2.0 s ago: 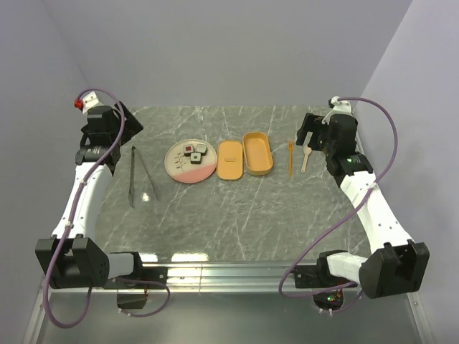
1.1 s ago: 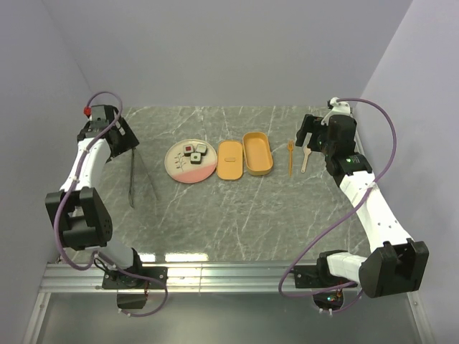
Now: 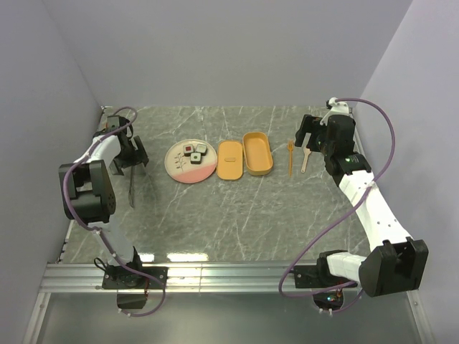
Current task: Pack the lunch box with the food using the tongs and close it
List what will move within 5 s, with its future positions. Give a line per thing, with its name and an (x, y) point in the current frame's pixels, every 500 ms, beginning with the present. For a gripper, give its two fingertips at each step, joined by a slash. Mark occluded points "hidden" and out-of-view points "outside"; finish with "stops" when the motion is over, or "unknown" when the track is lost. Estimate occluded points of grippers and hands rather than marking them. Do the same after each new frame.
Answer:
metal tongs: (140, 178) (140, 178) (138, 173) (132, 158) (139, 140) (160, 121) (174, 120) (178, 120) (181, 126) (182, 129) (182, 130)
robot's left gripper: (124, 174)/(145, 166) (128, 175)/(145, 168) (133, 174)/(143, 170) (128, 165)/(135, 162) (129, 132)/(137, 129) (156, 112)/(164, 109) (167, 111)/(177, 109) (171, 112)/(181, 110) (173, 119)/(184, 116) stops

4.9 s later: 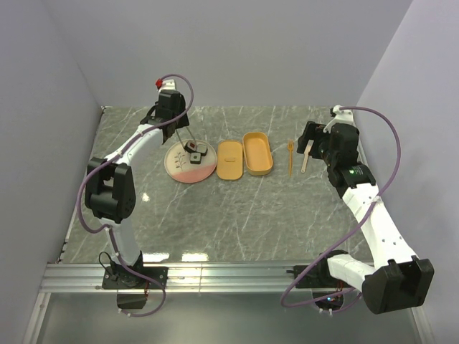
metal tongs: (182, 130) (183, 130) (192, 124) (221, 113) (242, 120) (247, 123) (247, 125) (242, 125) (239, 124) (236, 124) (230, 126)
sushi roll with red centre: (190, 147) (190, 147) (199, 142) (228, 131) (248, 138) (253, 142) (253, 145) stops
robot's left gripper: (174, 122)/(185, 120) (175, 121)/(183, 119) (176, 118)/(182, 117) (215, 96)/(221, 95) (241, 109)/(247, 109) (244, 113)/(250, 112) (240, 117)/(246, 117) (233, 116)/(246, 115) (229, 117)/(243, 116) (228, 112)/(242, 112) (229, 105)/(243, 105)
robot's right gripper: (299, 139)/(322, 142) (299, 139)/(322, 142) (298, 140)/(320, 143) (300, 139)/(322, 143) (308, 136)/(331, 142) (311, 138)/(334, 144) (310, 139)/(333, 145) (310, 139)/(333, 145) (308, 139)/(331, 145) (306, 139)/(329, 144) (305, 140)/(327, 146)

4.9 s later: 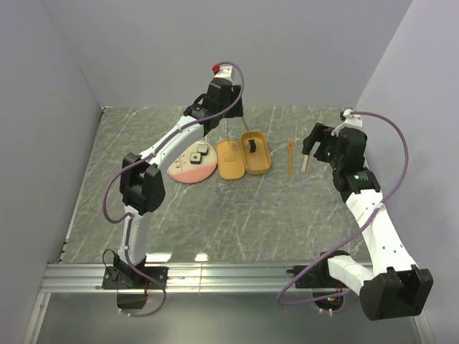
metal tongs: (235, 120) (216, 143) (198, 166) (187, 173) (185, 170) (184, 170) (184, 169) (179, 167) (176, 162) (173, 153) (172, 147)
sushi roll with pale centre: (202, 149) (202, 149) (202, 149) (203, 150) (203, 150) (203, 150) (202, 149) (196, 147) (189, 145) stops
sushi roll with dark green centre: (196, 158) (196, 158) (196, 158) (196, 158) (196, 158) (196, 158) (195, 157) (191, 156) (187, 155) stops
robot's left gripper: (229, 108)/(242, 107) (228, 98)/(241, 97) (229, 109)/(241, 109) (198, 137)/(222, 143) (170, 163)/(193, 168) (164, 168)/(186, 174) (165, 174)/(185, 179) (170, 174)/(179, 177) (168, 164)/(177, 166) (164, 156)/(174, 158) (165, 153)/(175, 155)
robot's right gripper: (305, 140)/(327, 145) (305, 142)/(326, 147) (304, 143)/(325, 148) (300, 148)/(322, 152) (294, 151)/(314, 154) (293, 151)/(313, 154) (292, 150)/(313, 154) (292, 150)/(313, 153) (292, 150)/(312, 154) stops

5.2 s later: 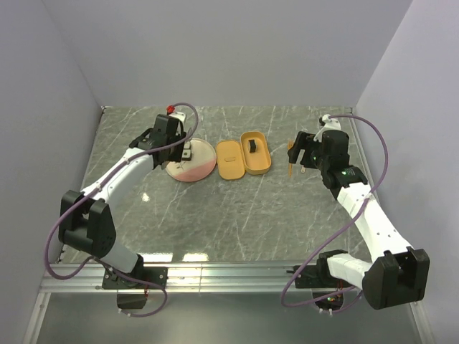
metal tongs: (174, 146) (176, 147) (177, 147) (179, 147) (181, 146) (183, 144) (208, 135) (240, 142) (248, 148) (247, 153) (243, 156)
robot's left gripper: (166, 152)/(177, 155) (168, 153)/(179, 156) (169, 154)/(180, 157) (170, 154)/(181, 157) (170, 155)/(179, 159) (171, 153)/(176, 155) (196, 136)/(202, 139) (235, 150)/(240, 153) (242, 155)/(248, 159) (239, 160)/(244, 163) (234, 165)/(239, 168)

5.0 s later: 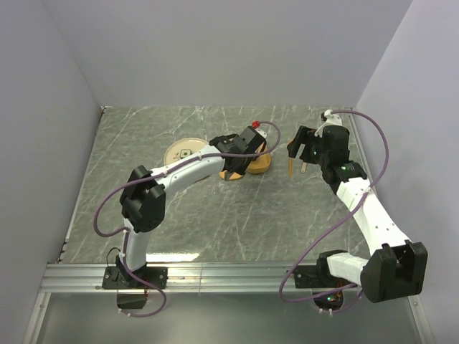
metal tongs: (243, 156) (243, 153) (244, 147) (245, 142) (247, 143) (241, 142) (217, 138) (201, 141) (191, 151) stops
robot's left gripper: (234, 165)/(239, 168) (232, 161)/(240, 166) (232, 155)/(243, 162) (234, 150)/(244, 156) (236, 152)/(246, 157) (243, 156)/(252, 161) (223, 141)/(234, 145) (180, 158)/(191, 161) (176, 158)/(187, 161) (176, 163)/(188, 166) (177, 165)/(186, 168)

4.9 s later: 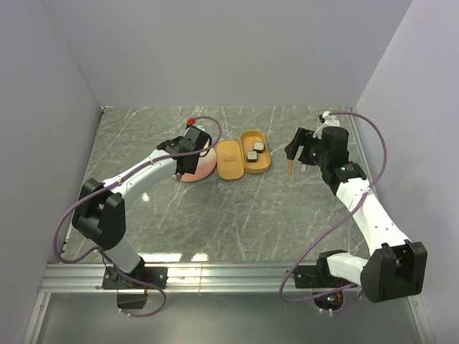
metal tongs: (191, 154) (190, 154) (193, 146) (204, 145) (209, 144) stops
robot's left gripper: (177, 165)/(187, 167) (178, 166)/(185, 168) (183, 153)/(189, 155) (199, 153)/(206, 155) (198, 153)/(209, 157) (198, 152)/(208, 156) (197, 153)/(208, 156) (197, 154)/(208, 157) (198, 158)/(209, 160) stops

